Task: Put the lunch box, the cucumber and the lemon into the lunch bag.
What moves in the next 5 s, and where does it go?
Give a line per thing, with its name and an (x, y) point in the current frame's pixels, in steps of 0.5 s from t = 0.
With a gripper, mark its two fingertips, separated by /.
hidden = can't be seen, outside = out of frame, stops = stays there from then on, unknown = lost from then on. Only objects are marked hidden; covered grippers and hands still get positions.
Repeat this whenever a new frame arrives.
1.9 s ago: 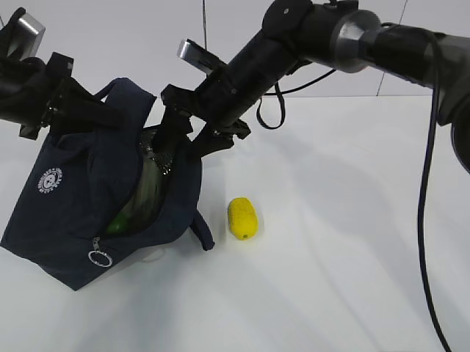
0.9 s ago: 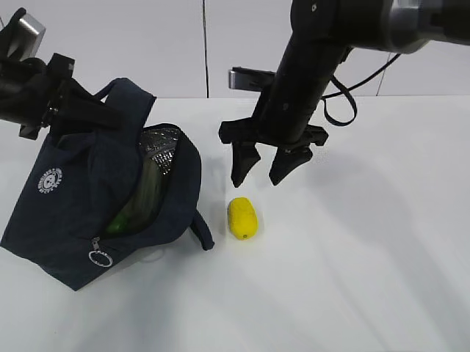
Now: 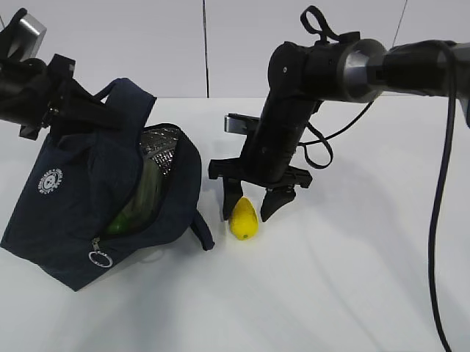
yellow lemon: (242, 218) (242, 218) (241, 219) (239, 226) (231, 212) (222, 184) (212, 157) (184, 135) (153, 148) (132, 175) (131, 175)
navy lunch bag: (103, 189) (103, 189) (103, 189) (103, 189) (100, 190) (95, 191) (90, 192) stops
pale green lunch box: (138, 197) (138, 197) (138, 197) (138, 197) (133, 195) (124, 193) (115, 191) (112, 192) stops
robot's left gripper: (122, 125)/(122, 125) (121, 124)/(121, 124) (121, 124)/(121, 124) (121, 124)/(121, 124) (115, 137)/(115, 137) (102, 144)/(102, 144) (78, 148)/(78, 148) (73, 156)/(73, 156) (76, 149)/(76, 149) stops
robot's right gripper: (226, 215)/(258, 217) (220, 221)/(251, 224) (221, 227)/(251, 230) (227, 233)/(248, 234) (203, 213)/(224, 214) (162, 166)/(183, 174) (185, 167)/(205, 170) (164, 124)/(185, 132) (136, 144)/(157, 156) (115, 160)/(148, 178) (118, 129)/(151, 149)

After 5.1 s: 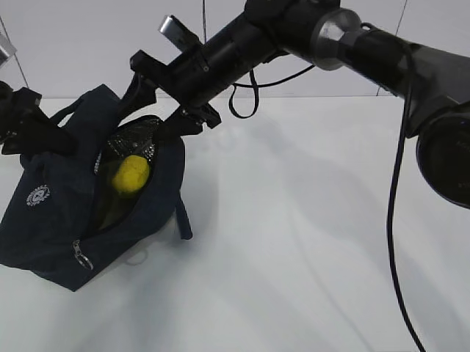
yellow lemon: (131, 175) (131, 175) (131, 175) (131, 175) (132, 175) (134, 177) (136, 178) (136, 172) (134, 166) hidden hidden
navy lunch bag: (90, 191) (90, 191) (90, 191) (90, 191) (91, 190) (91, 190) (92, 189) (114, 174) (167, 153) (224, 157) (250, 169)
pale green lunch box: (113, 195) (113, 195) (113, 195) (113, 195) (114, 195) (115, 195) (116, 195) (131, 179) (176, 157) (226, 158) (252, 165)
robot's left gripper: (74, 149)/(74, 149) (74, 149)/(74, 149) (74, 149)/(74, 149) (73, 149)/(73, 149) (75, 146)/(75, 146) (78, 142)/(78, 142) (79, 141)/(79, 141) (84, 142)/(84, 142) (116, 107)/(116, 107) (210, 129)/(210, 129) (218, 140)/(218, 140)
robot's right gripper: (116, 117)/(149, 137) (151, 101)/(183, 114) (167, 111)/(200, 121) (168, 154)/(201, 163) (167, 164)/(200, 172) (167, 164)/(200, 172) (170, 179)/(189, 185) (185, 176)/(185, 176) (222, 105)/(222, 105) (277, 117)/(277, 117) (289, 114)/(289, 114)

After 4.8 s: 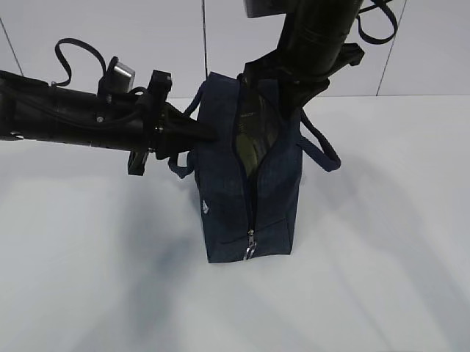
pale green lunch box: (248, 165) (255, 165) (258, 163) stops
robot's left gripper: (217, 140)/(217, 140) (217, 143)/(220, 136) (222, 137)/(230, 109) (197, 116)/(201, 86) (141, 70)/(143, 52) (62, 154)/(72, 148) outside outside outside outside outside
robot's right gripper: (286, 112)/(286, 112) (282, 117)/(292, 115) (267, 109)/(298, 101) (263, 79)/(295, 73) (273, 71)/(305, 62) (270, 65)/(304, 61) (319, 71)/(359, 67) (368, 136)/(404, 127) (400, 196)/(435, 181) (379, 207)/(413, 196) (305, 249)/(329, 229)

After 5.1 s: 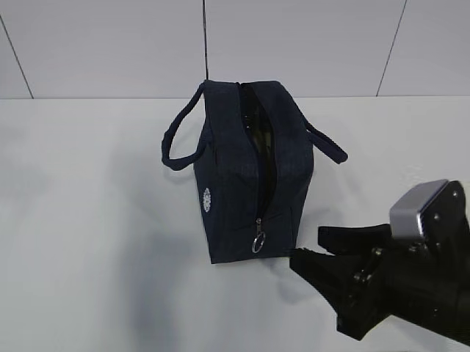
robot's right gripper: (296, 257)/(320, 237) (278, 310)/(298, 290) (260, 264)/(281, 247) (253, 259)/(274, 243) (246, 248)/(266, 232) (244, 251)/(264, 234) (253, 257)/(273, 241) (244, 256)/(263, 238) (242, 246)/(263, 231) (248, 234)/(267, 224) (248, 238)/(261, 230)

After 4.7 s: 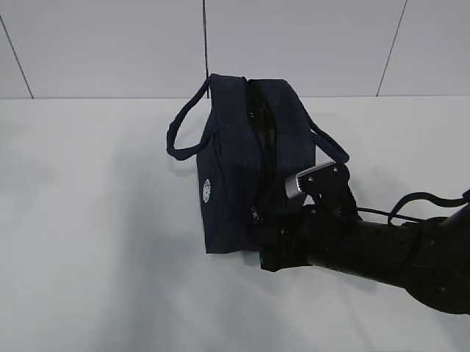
robot's right gripper: (252, 233)/(265, 226) (245, 245)/(257, 236) (250, 235)/(263, 227) (244, 238)/(255, 229) (248, 235)/(251, 232) (254, 239)/(254, 239) (268, 237)/(270, 236) (247, 250)/(268, 232) (243, 260)/(264, 241) (234, 247)/(255, 230) (231, 221)/(253, 207)

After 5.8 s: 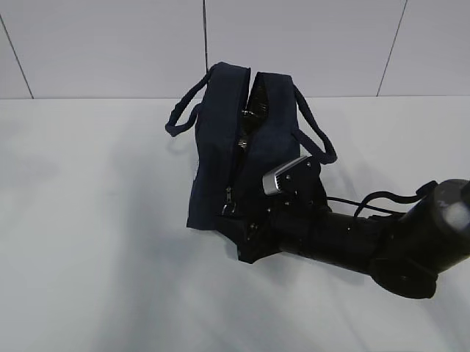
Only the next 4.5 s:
robot's left gripper: outside outside outside outside outside outside outside outside outside/(7, 151) (60, 150)/(72, 153)
robot's right gripper: (220, 222)/(242, 208) (211, 227)/(231, 211) (213, 224)/(233, 210) (186, 228)/(206, 211) (194, 215)/(207, 206) (206, 216)/(206, 216) (211, 221)/(211, 221) (218, 213)/(218, 213) (232, 185)/(232, 185) (238, 163)/(238, 163)

